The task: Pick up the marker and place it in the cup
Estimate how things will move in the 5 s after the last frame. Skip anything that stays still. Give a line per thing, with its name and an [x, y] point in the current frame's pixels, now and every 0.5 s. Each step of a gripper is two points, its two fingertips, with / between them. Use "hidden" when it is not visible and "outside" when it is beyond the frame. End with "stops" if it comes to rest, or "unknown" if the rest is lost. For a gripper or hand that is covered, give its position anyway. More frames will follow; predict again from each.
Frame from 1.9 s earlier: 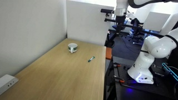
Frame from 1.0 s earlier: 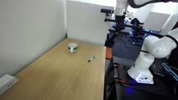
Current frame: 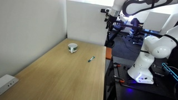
gripper: [106, 29]/[108, 33] [101, 32]/[104, 37] [98, 37]/[103, 41] [97, 41]/[103, 45] [95, 44]/[101, 48] [94, 47]/[99, 50] [94, 47]/[99, 51] [93, 48]/[98, 51] [92, 51]/[98, 54] [90, 53]/[96, 56] [89, 55]/[95, 58]

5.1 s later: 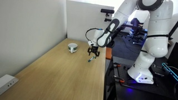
green marker: [92, 59] [92, 59] [92, 59] [91, 58] [88, 56] [85, 54] [83, 52] [81, 52] [80, 51] [78, 48] [74, 46]
gripper: [90, 55]/[95, 58] [91, 57]/[94, 59] [92, 58]/[94, 59] [91, 58]/[93, 59] [89, 55]/[90, 56] [86, 53]/[87, 54] [84, 51]/[85, 52] [82, 51]/[83, 52] [82, 51]/[83, 52] [79, 48]/[79, 49] [76, 45]/[77, 47]

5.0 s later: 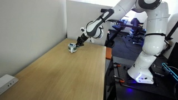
green marker: [74, 46] [72, 43] [71, 40] [70, 38] [70, 39] [69, 40] [69, 43] [71, 46] [72, 47] stops
gripper: [76, 45]/[77, 47] [75, 44]/[75, 45] [73, 40]/[73, 41] [72, 38]/[72, 39] [72, 40]/[72, 41] [71, 41]/[71, 42] [71, 43]/[71, 44] [72, 41]/[71, 45] [71, 37]/[70, 43] [73, 39]/[73, 44] [77, 41]/[77, 47]

